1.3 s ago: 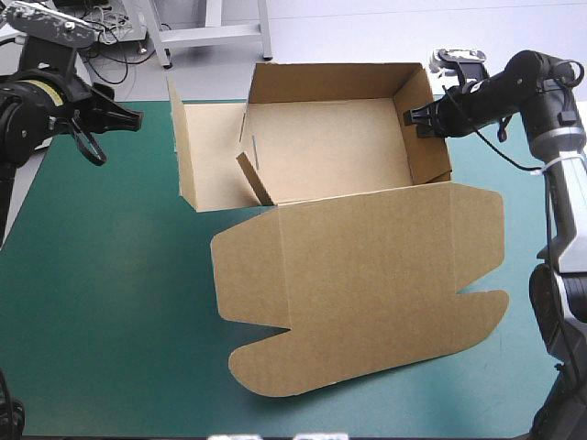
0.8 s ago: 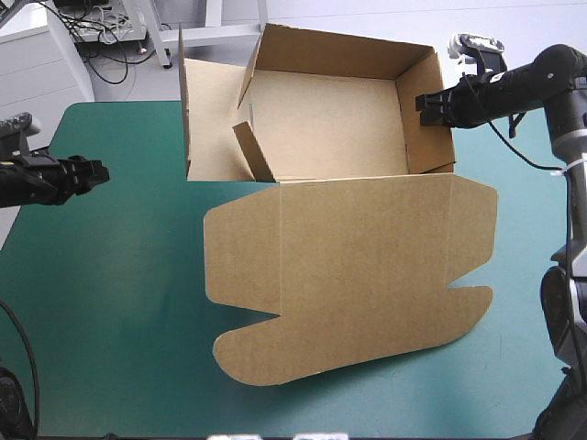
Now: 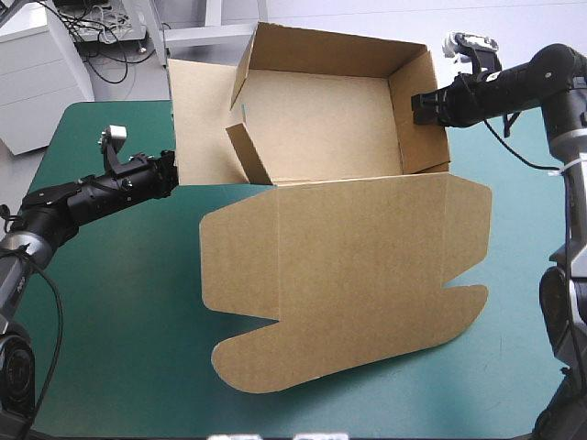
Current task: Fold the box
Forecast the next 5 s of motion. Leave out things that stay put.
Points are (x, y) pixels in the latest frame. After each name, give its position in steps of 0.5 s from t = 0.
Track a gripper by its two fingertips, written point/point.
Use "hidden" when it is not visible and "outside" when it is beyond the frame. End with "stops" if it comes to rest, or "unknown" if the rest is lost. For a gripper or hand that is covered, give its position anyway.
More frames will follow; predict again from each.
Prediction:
brown cardboard box: (327, 203) (334, 207) (341, 210) (347, 214) (347, 218) (345, 231) (336, 229) (325, 228) (316, 232) (313, 243) (312, 262)
left gripper: (195, 162)/(196, 168) (214, 143)/(215, 149) (233, 124)/(235, 131) (249, 108)/(251, 115) (257, 106)/(257, 113) (259, 117)/(259, 125) (258, 127)/(258, 134) (259, 134)/(255, 140) (253, 135)/(246, 139) (246, 150)/(238, 152) (245, 169)/(238, 170)
right gripper: (415, 117)/(424, 117) (418, 119)/(426, 119) (420, 120)/(428, 120) (422, 121)/(430, 121) (421, 124)/(429, 124) (412, 130)/(421, 130) (406, 129)/(414, 130) (397, 132)/(406, 133) (392, 140)/(400, 141) (389, 155)/(397, 156) (385, 175)/(392, 174)

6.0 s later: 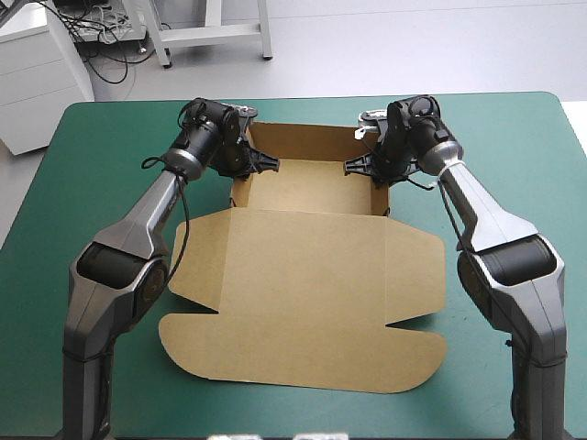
brown cardboard box: (305, 269) (303, 270) (303, 270) (303, 270) (303, 270) (303, 271) (325, 278) (356, 267) (436, 245) (455, 242) (464, 241)
left gripper: (246, 177)/(238, 178) (251, 171)/(234, 170) (235, 148)/(221, 166) (187, 188)/(172, 193) (145, 255)/(106, 244) (133, 309)/(84, 294) (132, 312)/(84, 297) (130, 317)/(84, 304) (131, 320)/(86, 306) stops
right gripper: (377, 184)/(385, 184) (364, 187)/(391, 185) (364, 170)/(399, 167) (366, 163)/(402, 159) (367, 171)/(401, 167) (365, 183)/(396, 181) (378, 184)/(385, 182) (406, 177)/(414, 175) (510, 175)/(518, 174) (527, 162)/(544, 165) (531, 147)/(558, 154)

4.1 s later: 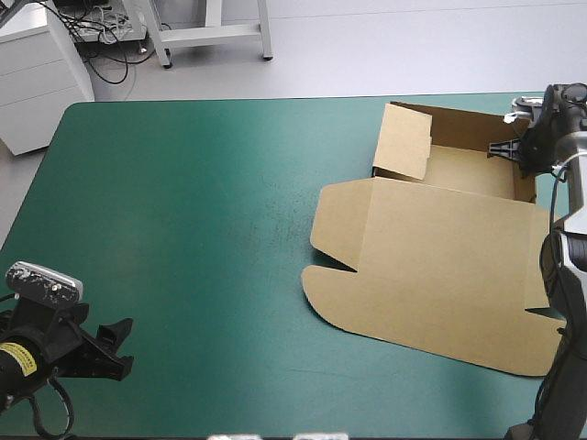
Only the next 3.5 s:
brown cardboard box: (447, 242) (456, 242) (465, 241) (472, 241) stops
left gripper: (131, 320)/(86, 306) (130, 321)/(85, 307) (129, 322)/(84, 307) (126, 321)/(82, 306) (121, 311)/(76, 298) (119, 313)/(74, 300) (125, 336)/(83, 322) (132, 345)/(103, 335)
right gripper: (524, 175)/(532, 174) (528, 160)/(546, 163) (532, 145)/(560, 152) (527, 143)/(564, 150) (491, 183)/(531, 181) (469, 242)/(512, 232) (477, 323)/(509, 315) (485, 350)/(515, 352)

